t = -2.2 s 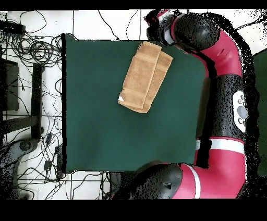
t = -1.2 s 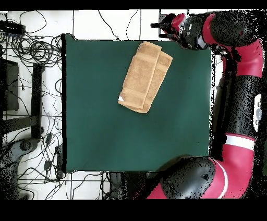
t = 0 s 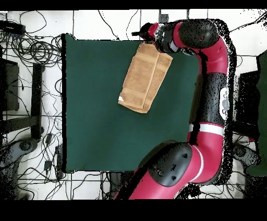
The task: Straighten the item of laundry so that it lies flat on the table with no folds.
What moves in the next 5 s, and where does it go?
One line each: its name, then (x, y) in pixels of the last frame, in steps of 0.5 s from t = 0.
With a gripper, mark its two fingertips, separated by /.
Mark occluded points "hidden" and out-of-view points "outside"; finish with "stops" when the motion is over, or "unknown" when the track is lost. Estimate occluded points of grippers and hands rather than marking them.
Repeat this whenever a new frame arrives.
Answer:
gripper: (142, 34)/(148, 40) (159, 40)/(166, 45) (171, 40)/(179, 44) (163, 40)/(170, 44) (152, 42)/(159, 46) (149, 41)/(155, 45) (148, 42)/(154, 46) (149, 48)/(156, 51) (151, 50)/(158, 53) (151, 52)/(159, 54) (148, 56)/(155, 59)

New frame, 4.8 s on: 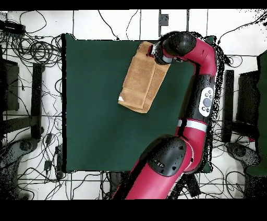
tan towel: (145, 78) (145, 78) (144, 78) (144, 78) (144, 77) (144, 77) (143, 77) (139, 76) (132, 77) stops
gripper: (149, 55)/(156, 58) (147, 55)/(153, 58) (142, 54)/(148, 57) (138, 54)/(144, 58) (136, 54)/(142, 58) (132, 53)/(138, 57) (123, 52)/(129, 56) (119, 51)/(125, 55) (117, 47)/(122, 52) (118, 48)/(123, 52) (122, 51)/(128, 55)

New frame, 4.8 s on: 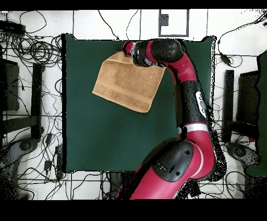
gripper: (119, 50)/(125, 54) (124, 52)/(130, 56) (131, 55)/(137, 59) (136, 57)/(142, 61) (136, 55)/(143, 59) (136, 56)/(142, 59) (136, 54)/(142, 58) (134, 50)/(140, 54) (131, 50)/(136, 54) (128, 49)/(134, 53) (127, 48)/(133, 53)

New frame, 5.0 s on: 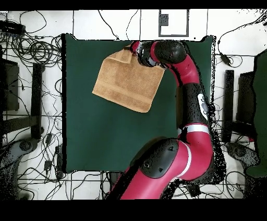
gripper: (127, 48)/(133, 53) (125, 53)/(130, 58) (126, 55)/(132, 60) (128, 53)/(133, 58) (130, 50)/(135, 55) (129, 53)/(135, 57) (130, 51)/(136, 55) (130, 51)/(136, 55) (130, 50)/(135, 55) (128, 50)/(133, 55) (124, 49)/(130, 54)

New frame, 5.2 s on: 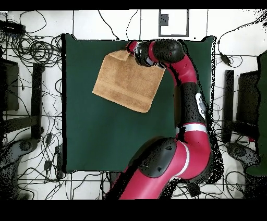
gripper: (124, 49)/(129, 53) (123, 47)/(129, 52) (120, 49)/(126, 54) (117, 49)/(123, 55) (118, 46)/(123, 52) (118, 45)/(123, 51) (124, 50)/(131, 54) (132, 51)/(138, 55) (137, 50)/(144, 54) (137, 52)/(143, 56) (132, 51)/(138, 56)

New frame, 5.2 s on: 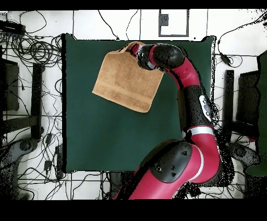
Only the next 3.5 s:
gripper: (128, 50)/(134, 54) (125, 48)/(131, 53) (125, 47)/(131, 51) (122, 45)/(128, 50) (114, 41)/(120, 45) (108, 37)/(114, 42) (110, 32)/(116, 37) (124, 42)/(132, 44)

